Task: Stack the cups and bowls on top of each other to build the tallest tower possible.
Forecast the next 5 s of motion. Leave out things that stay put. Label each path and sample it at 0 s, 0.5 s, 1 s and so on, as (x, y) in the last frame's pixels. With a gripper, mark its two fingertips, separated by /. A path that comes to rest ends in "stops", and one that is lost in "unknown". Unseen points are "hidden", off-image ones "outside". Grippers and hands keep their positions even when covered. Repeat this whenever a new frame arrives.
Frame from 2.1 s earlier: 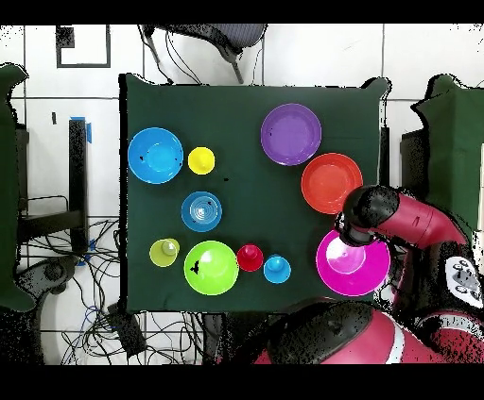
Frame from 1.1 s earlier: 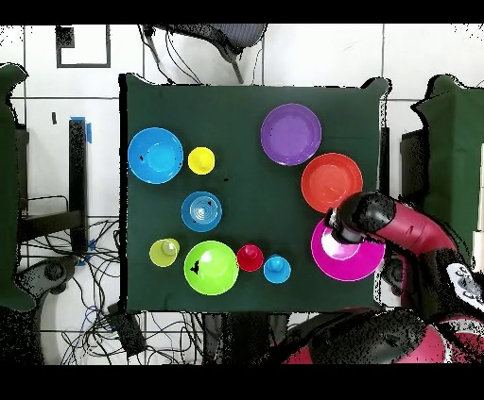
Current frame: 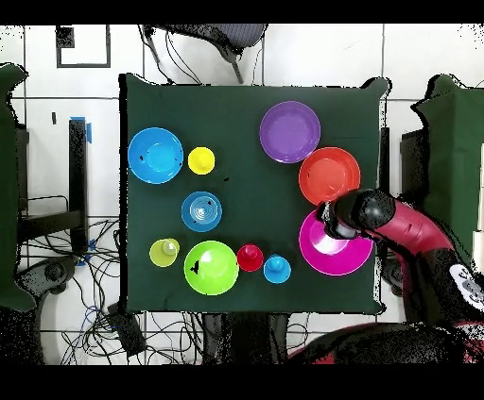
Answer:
gripper: (319, 218)/(332, 223) (317, 214)/(328, 220) (312, 211)/(324, 216) (299, 206)/(312, 211) (289, 197)/(302, 200) (287, 205)/(300, 208) (289, 212)/(303, 215) (301, 206)/(315, 210) (309, 200)/(323, 204) (307, 202)/(320, 206) (299, 208)/(313, 212)

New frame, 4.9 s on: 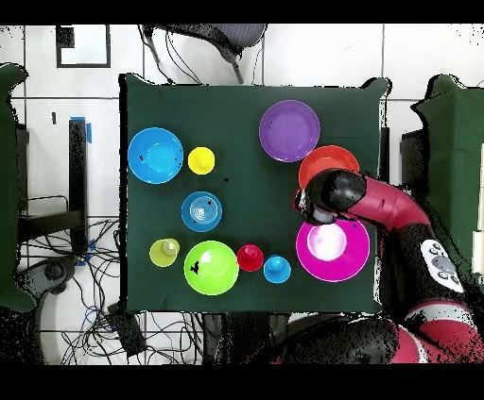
magenta bowl: (333, 247) (337, 246) (343, 251) (348, 256) (348, 257) (348, 257) (348, 256) (350, 253) (351, 252) stops
gripper: (300, 208)/(314, 212) (296, 213)/(310, 216) (301, 220)/(314, 223) (307, 223)/(321, 226) (316, 222)/(330, 225) (322, 220)/(336, 224) (315, 225)/(329, 229) (310, 231)/(323, 234) (309, 232)/(323, 235) (320, 233)/(321, 233) (321, 232)/(321, 232)

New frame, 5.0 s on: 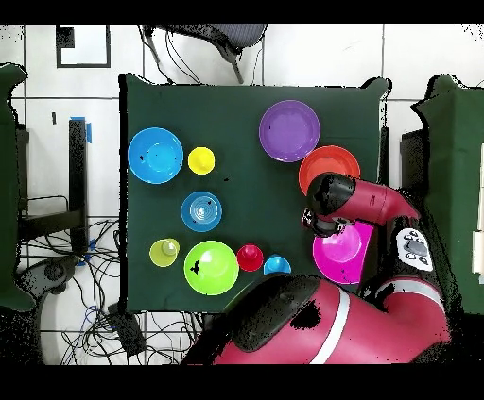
magenta bowl: (350, 249) (355, 240) (351, 229) (335, 217) (329, 210) (327, 201) (321, 184) (307, 170) (286, 149) (273, 122) (267, 94)
red-orange bowl: (330, 176) (330, 176) (327, 168) (324, 156) (324, 153) (324, 153) hidden hidden (324, 153) stops
purple bowl: (290, 131) (290, 131) (287, 125) (281, 115) stops
gripper: (321, 232)/(321, 232) (324, 227)/(324, 227) (322, 217)/(322, 217) (303, 205)/(303, 205) (295, 202)/(295, 202) (295, 198)/(295, 198) (294, 178)/(294, 178) (282, 161)/(282, 161) (269, 140)/(269, 140) (264, 111)/(264, 111) (268, 71)/(268, 71)

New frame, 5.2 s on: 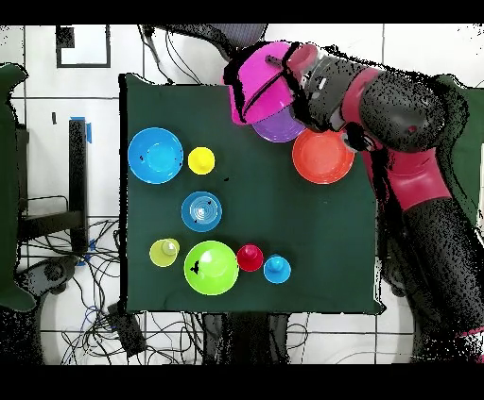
magenta bowl: (265, 83) (276, 66) (250, 68) (229, 69) (226, 64) (233, 70) (231, 81) (231, 94) (237, 104) (244, 113) (245, 126)
gripper: (272, 59)/(272, 59) (274, 51)/(274, 51) (240, 62)/(240, 62) (216, 67)/(216, 67) (221, 65)/(221, 65) (234, 72)/(234, 72) (234, 85)/(234, 85) (232, 102)/(232, 102) (237, 113)/(237, 113) (247, 121)/(247, 121) (251, 135)/(251, 135)

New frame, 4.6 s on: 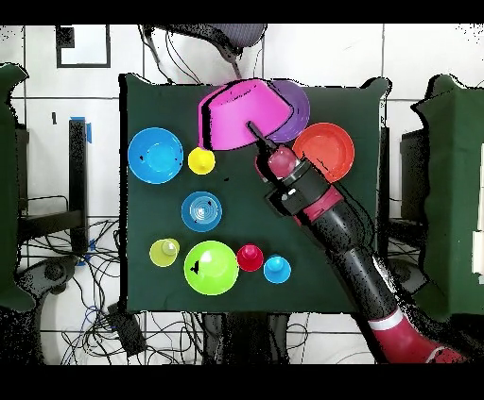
magenta bowl: (245, 115) (245, 128) (244, 141) (238, 152) (235, 158) (235, 160) (236, 163) (239, 168) (244, 170) (249, 172) (251, 175)
gripper: (248, 123)/(248, 123) (251, 137)/(251, 137) (253, 149)/(253, 149) (248, 160)/(248, 160) (243, 167)/(243, 167) (243, 168)/(243, 168) (243, 171)/(243, 171) (246, 175)/(246, 175) (252, 177)/(252, 177) (257, 178)/(257, 178) (259, 180)/(259, 180)

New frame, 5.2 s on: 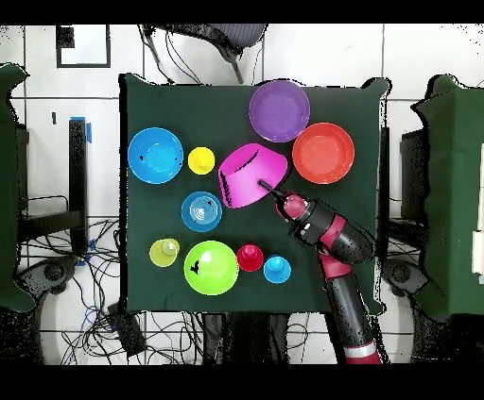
magenta bowl: (253, 176) (257, 180) (258, 183) (259, 185) (261, 187) (264, 189) (267, 192) (270, 194) (269, 198) (268, 205) (268, 213)
gripper: (260, 182)/(260, 182) (265, 187)/(265, 187) (265, 191)/(265, 191) (268, 192)/(268, 192) (270, 196)/(270, 196) (274, 199)/(274, 199) (278, 205)/(278, 205) (280, 208)/(280, 208) (279, 211)/(279, 211) (280, 216)/(280, 216) (283, 222)/(283, 222)

